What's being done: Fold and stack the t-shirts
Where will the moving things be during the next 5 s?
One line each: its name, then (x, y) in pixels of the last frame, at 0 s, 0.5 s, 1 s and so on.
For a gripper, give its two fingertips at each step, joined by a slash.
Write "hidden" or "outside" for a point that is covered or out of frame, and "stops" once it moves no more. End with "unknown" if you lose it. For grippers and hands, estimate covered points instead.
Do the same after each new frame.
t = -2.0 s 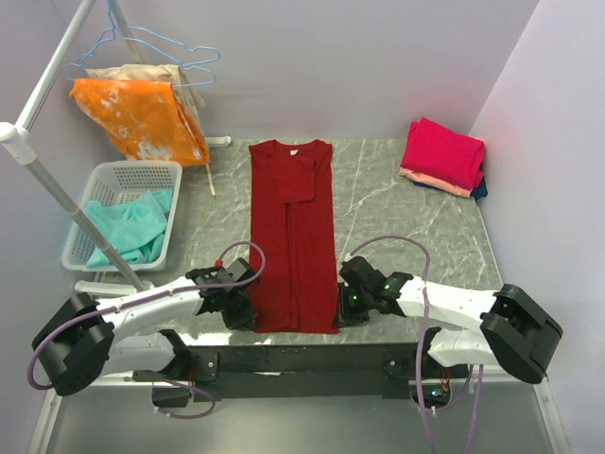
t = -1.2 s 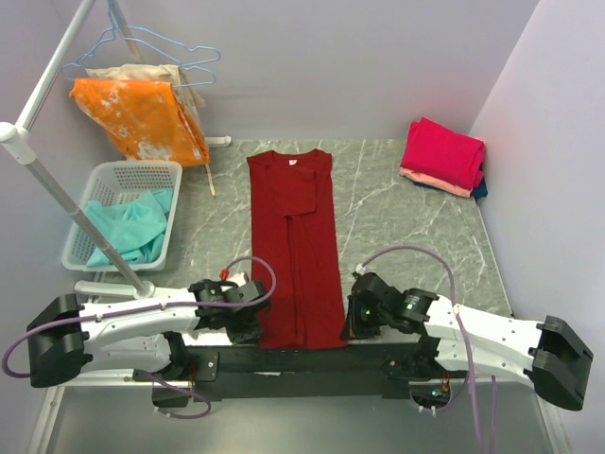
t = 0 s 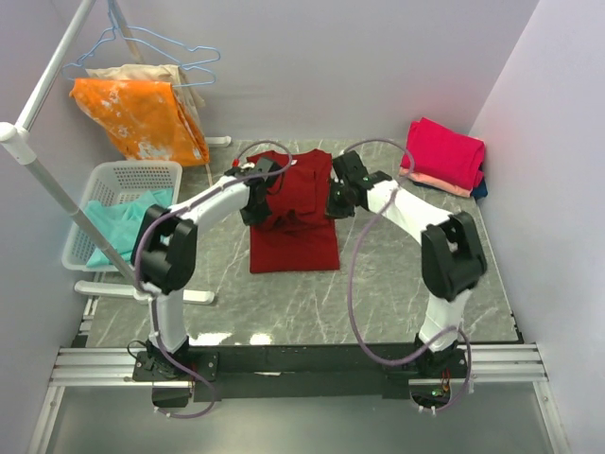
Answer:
dark red t-shirt: (293, 211) (291, 207) (291, 207) (291, 207) (291, 207) (291, 207) (291, 208) (290, 209) (290, 223) (290, 245) (289, 257)
robot's left gripper: (256, 224)/(256, 224) (240, 199)/(263, 193) (234, 203)/(258, 195) (241, 253)/(259, 248) (247, 258)/(255, 255) (244, 262)/(252, 259) (248, 257)/(255, 255) (256, 261)/(256, 261) (252, 275)/(252, 275) (255, 300)/(255, 300) (252, 318)/(252, 318)
robot's right gripper: (326, 217)/(326, 217) (319, 204)/(331, 207) (324, 201)/(338, 205) (330, 253)/(342, 257) (325, 250)/(336, 254) (322, 255)/(332, 258) (322, 257)/(331, 259) (324, 260)/(324, 260) (330, 271)/(330, 271) (336, 288)/(336, 288) (336, 307)/(336, 307)

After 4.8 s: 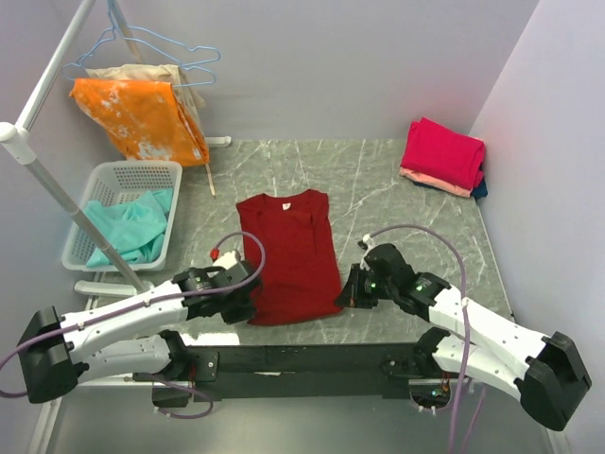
dark red t-shirt: (289, 258) (288, 255) (288, 250) (288, 241) (288, 240) (286, 236) (283, 230) (282, 227) (282, 227) (282, 227) (281, 222)
robot's left gripper: (252, 315)/(252, 315) (251, 313)/(251, 313) (255, 289)/(255, 289) (250, 259)/(250, 259) (246, 247)/(246, 247) (239, 235)/(239, 235) (231, 208)/(231, 208) (215, 199)/(235, 189) (238, 212)/(243, 210) (238, 218)/(242, 216) (236, 212)/(239, 211)
robot's right gripper: (335, 303)/(335, 303) (335, 298)/(335, 298) (336, 272)/(336, 272) (339, 241)/(339, 241) (332, 226)/(332, 226) (323, 208)/(323, 208) (305, 185)/(305, 185) (309, 173)/(317, 176) (306, 202)/(306, 202) (294, 196)/(294, 196) (297, 190)/(297, 190)

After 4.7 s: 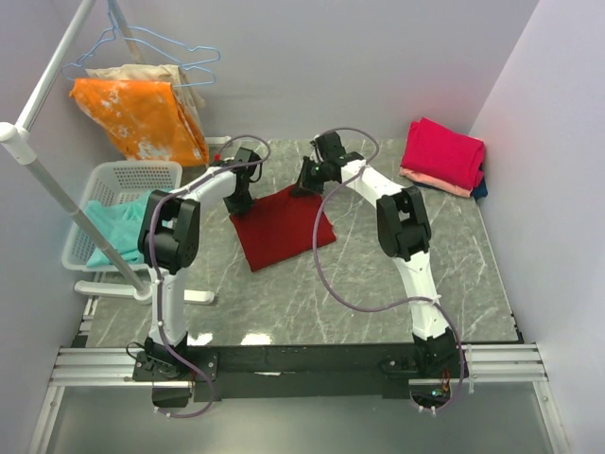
dark red t-shirt: (282, 227) (281, 219) (279, 219) (279, 219) (277, 221) (278, 227) (281, 232) (281, 232) (281, 231) (299, 220) (355, 211)
robot's left gripper: (237, 215)/(241, 214) (233, 210)/(237, 208) (222, 190)/(230, 187) (248, 235)/(257, 233) (246, 247)/(255, 245) (235, 244)/(244, 242) (213, 216)/(227, 212) (208, 217)/(223, 211) stops
robot's right gripper: (292, 195)/(292, 195) (299, 189)/(299, 189) (320, 196)/(320, 196) (302, 204)/(302, 204) (305, 236)/(305, 236) (300, 261)/(300, 261) (315, 234)/(333, 239) (314, 248)/(332, 255) (309, 242)/(311, 243) (325, 227)/(325, 227) (390, 209)/(390, 209)

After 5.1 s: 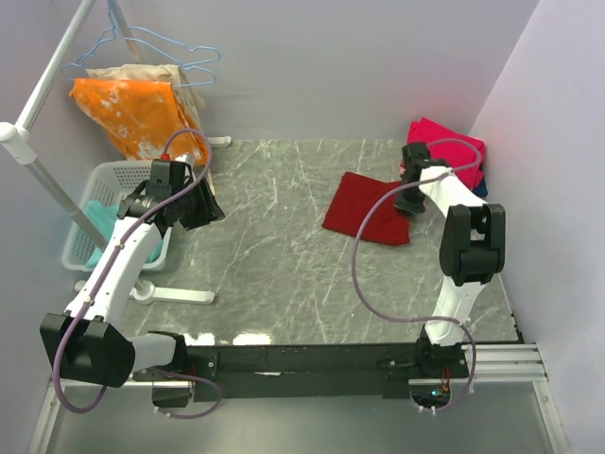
dark red t-shirt: (369, 209) (414, 220) (443, 223) (461, 225) (461, 225) (461, 225) (458, 224) (453, 224) (453, 226) (459, 228) (459, 228)
robot's left gripper: (210, 220)/(224, 215) (211, 220)/(224, 215) (213, 219)/(226, 214) (217, 213)/(229, 209) (218, 211)/(230, 207) (218, 213)/(230, 208) (218, 212)/(230, 207) (218, 208)/(230, 204) (219, 208)/(231, 204) (218, 208)/(232, 203) (210, 208)/(238, 198)
robot's right gripper: (402, 216)/(402, 216) (449, 229)/(449, 229) (478, 227)/(478, 227) (486, 224)/(498, 227) (486, 206)/(503, 211) (446, 219)/(462, 223) (439, 216)/(456, 219) (426, 217)/(443, 218) (435, 221)/(451, 223) (438, 213)/(455, 215) (406, 167)/(426, 170)

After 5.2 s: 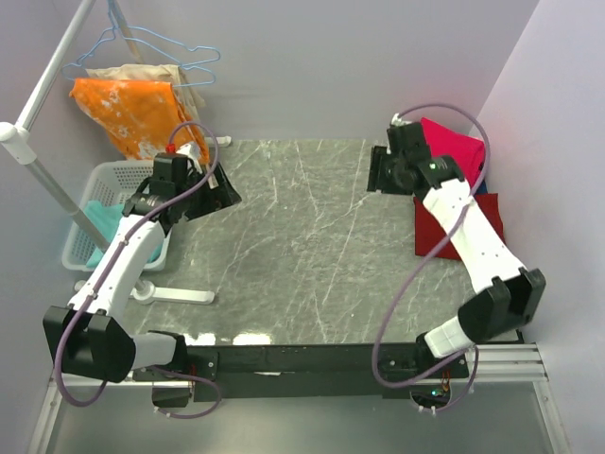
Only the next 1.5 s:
robot's left gripper: (212, 208)/(240, 198) (219, 219)/(248, 210) (222, 220)/(252, 211) (224, 221)/(255, 213)
robot's right gripper: (371, 185)/(391, 187) (339, 211)/(357, 212) (338, 214)/(355, 217) (336, 213)/(353, 215)

